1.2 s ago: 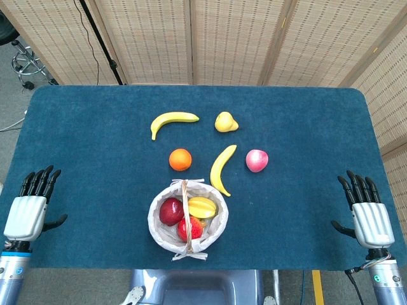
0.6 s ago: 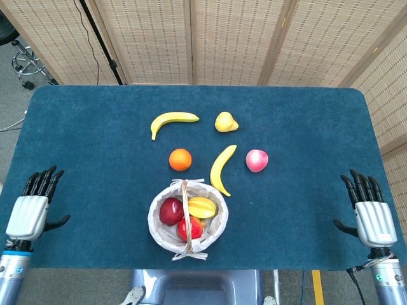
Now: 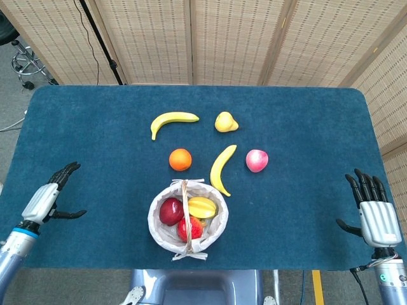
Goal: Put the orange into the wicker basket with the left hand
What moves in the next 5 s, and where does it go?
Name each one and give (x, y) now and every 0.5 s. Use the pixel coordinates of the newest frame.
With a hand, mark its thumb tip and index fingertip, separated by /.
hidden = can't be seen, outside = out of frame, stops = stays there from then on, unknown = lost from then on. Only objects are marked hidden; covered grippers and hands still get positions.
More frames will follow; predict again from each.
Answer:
orange: (180, 159) (180, 159) (180, 159) (180, 159) (179, 156) (174, 149) (156, 151) (150, 169) (164, 187) (177, 200) (179, 211)
dark red apple: (172, 211) (172, 211) (172, 211) (172, 211) (172, 211) (172, 211) (172, 211) (172, 211) (172, 211) (176, 206) (180, 201)
left hand: (86, 211)/(80, 165) (120, 187)/(118, 145) (150, 178)/(152, 139) (167, 176)/(172, 140) (174, 170)/(181, 140) (169, 161)/(175, 137) (151, 164)/(157, 137) (145, 183)/(151, 154) (158, 201)/(166, 171) (170, 213)/(179, 183) (169, 221)/(180, 190)
right hand: (336, 220)/(345, 175) (338, 220)/(349, 174) (334, 221)/(343, 176) (331, 223)/(338, 178) (329, 225)/(337, 179) (328, 226)/(336, 180) (330, 224)/(338, 178) (335, 221)/(345, 175) (340, 219)/(353, 173) (344, 217)/(359, 171) (348, 216)/(365, 170)

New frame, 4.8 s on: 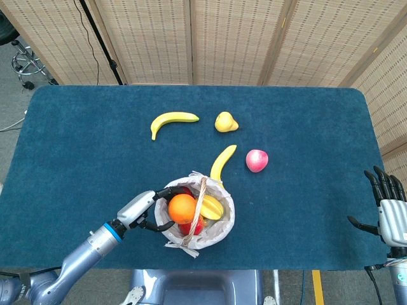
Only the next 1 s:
orange: (182, 208) (174, 216) (171, 219)
left hand: (174, 222)/(184, 190) (160, 220)/(173, 190) (133, 209)/(143, 178)

